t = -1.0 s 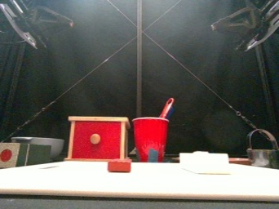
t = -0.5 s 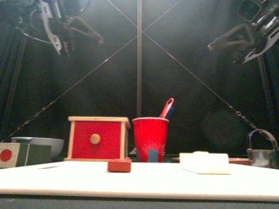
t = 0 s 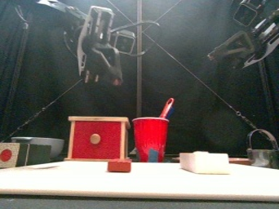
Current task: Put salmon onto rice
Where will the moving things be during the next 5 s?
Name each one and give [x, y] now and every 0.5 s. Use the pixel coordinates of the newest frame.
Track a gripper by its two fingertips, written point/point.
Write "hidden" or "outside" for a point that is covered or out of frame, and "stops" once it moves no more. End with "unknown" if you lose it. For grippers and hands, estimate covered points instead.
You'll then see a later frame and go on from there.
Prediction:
orange-red salmon block: [119, 165] [119, 165] [119, 165] [119, 165] [118, 165] [116, 165] [122, 159] [164, 127] [202, 133] [202, 140] [202, 147]
robot's left gripper: [113, 84]/[113, 84] [104, 112]/[106, 111] [89, 117]/[118, 114] [95, 132]/[129, 128] [87, 144]/[128, 141] [88, 151]/[129, 148] [95, 149]/[125, 147] [148, 119]/[178, 110] [165, 130]/[195, 123] [166, 140]/[196, 134] [158, 143]/[198, 136]
robot's right gripper: [213, 55]/[213, 55] [213, 63]/[213, 63] [217, 74]/[217, 74] [222, 84]/[222, 84] [224, 86]/[224, 86] [225, 88]/[225, 88] [226, 88]/[225, 88] [226, 89]/[226, 89] stops

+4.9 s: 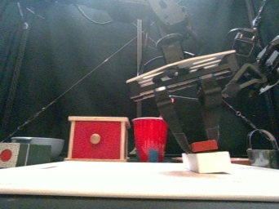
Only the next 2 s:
orange-red salmon block: [203, 147] [195, 147] stops
white rice block: [207, 162] [200, 163] stops
robot's left gripper: [161, 142]/[199, 135] [158, 125]/[196, 117] [144, 99]/[172, 89] [113, 83]/[124, 75] [88, 77]/[86, 68]
robot's right gripper: [225, 91]/[225, 91] [226, 92]/[226, 92] [227, 91]/[227, 91] [223, 80]/[223, 80] [216, 74]/[216, 74]

